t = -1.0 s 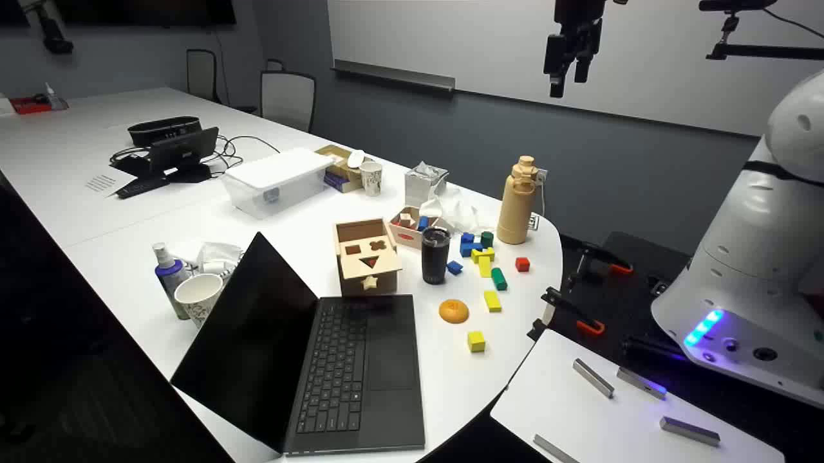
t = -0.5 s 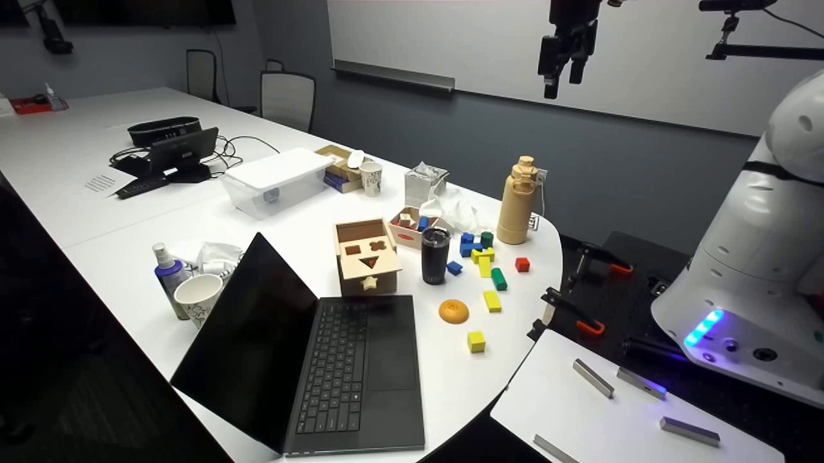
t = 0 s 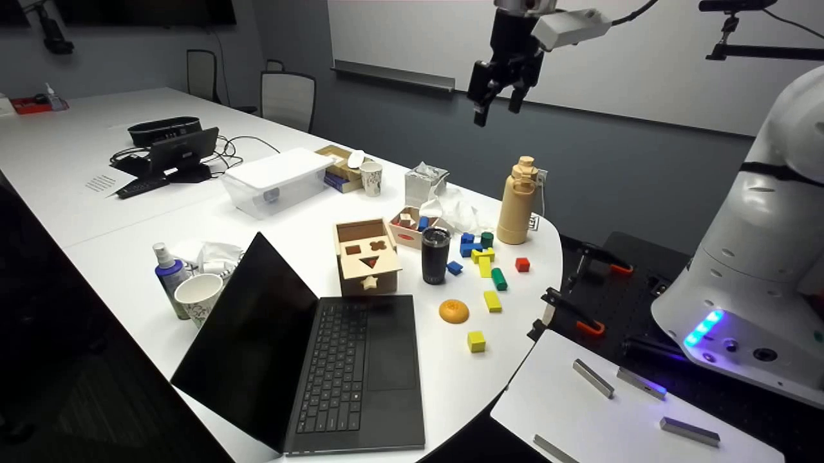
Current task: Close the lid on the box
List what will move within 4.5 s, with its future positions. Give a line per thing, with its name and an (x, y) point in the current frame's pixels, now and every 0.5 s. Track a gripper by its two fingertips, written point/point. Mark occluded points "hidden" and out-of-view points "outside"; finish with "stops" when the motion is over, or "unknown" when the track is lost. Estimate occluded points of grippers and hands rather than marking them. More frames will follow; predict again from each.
wooden lid with shape cutouts: (369, 256) (369, 256) (369, 256) (369, 256) (369, 256) (369, 254) (367, 246) stops
gripper: (509, 112)/(479, 123) (455, 173)/(416, 186) (438, 231)/(399, 248) (416, 271)/(377, 289) (404, 284)/(367, 304) (391, 286)/(356, 306) (387, 274)/(352, 292) (383, 269)/(348, 286) (375, 262)/(340, 278) (375, 257)/(340, 273)

